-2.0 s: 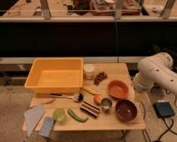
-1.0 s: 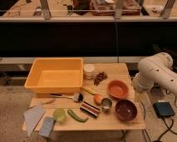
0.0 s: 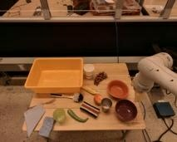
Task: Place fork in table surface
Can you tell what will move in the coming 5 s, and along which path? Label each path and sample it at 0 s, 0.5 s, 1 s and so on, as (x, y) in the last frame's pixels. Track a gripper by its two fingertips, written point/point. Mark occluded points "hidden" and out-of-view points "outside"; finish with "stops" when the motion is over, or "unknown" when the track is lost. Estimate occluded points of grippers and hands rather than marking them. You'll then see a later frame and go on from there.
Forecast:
robot's right gripper: (136, 100)/(132, 84) (136, 100)/(132, 84) (134, 98)/(129, 81) (115, 93)/(110, 76) (95, 93)/(88, 77) (74, 98)/(67, 81) (74, 98)/(67, 81) (74, 97)/(66, 81) (60, 93)/(52, 77) (46, 95)/(37, 81) (47, 99)/(38, 87)

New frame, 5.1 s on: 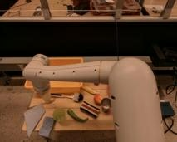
metal fork: (43, 104) (43, 104) (43, 104) (43, 104) (43, 104) (42, 104) (42, 106) (41, 106) (39, 96) (36, 85) (30, 78)
gray folded cloth: (33, 119) (33, 119) (33, 119) (33, 119) (33, 119) (33, 119) (31, 127) (28, 138) hidden hidden hidden
robot's right gripper: (47, 101)/(38, 88) (46, 104)/(36, 93) (44, 105)/(35, 94) (46, 107)/(38, 96) (49, 107)/(42, 96) (50, 107)/(44, 99) (49, 104)/(48, 103) (49, 102)/(49, 101) (49, 92)/(49, 91) (46, 81)/(46, 80) (43, 73)/(42, 72)

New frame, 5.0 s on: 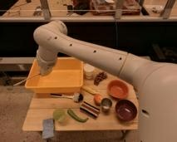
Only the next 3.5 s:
metal fork: (30, 78) (29, 79) (30, 94) (33, 106) (36, 112) (36, 115) (38, 115) (39, 114)
robot's right gripper: (43, 73)/(42, 72) (41, 74)/(40, 73) (41, 88)/(40, 87) (41, 101)/(40, 100) (43, 106)/(42, 105) (46, 112)/(41, 105) (51, 114)/(42, 100) (51, 113)/(43, 99)

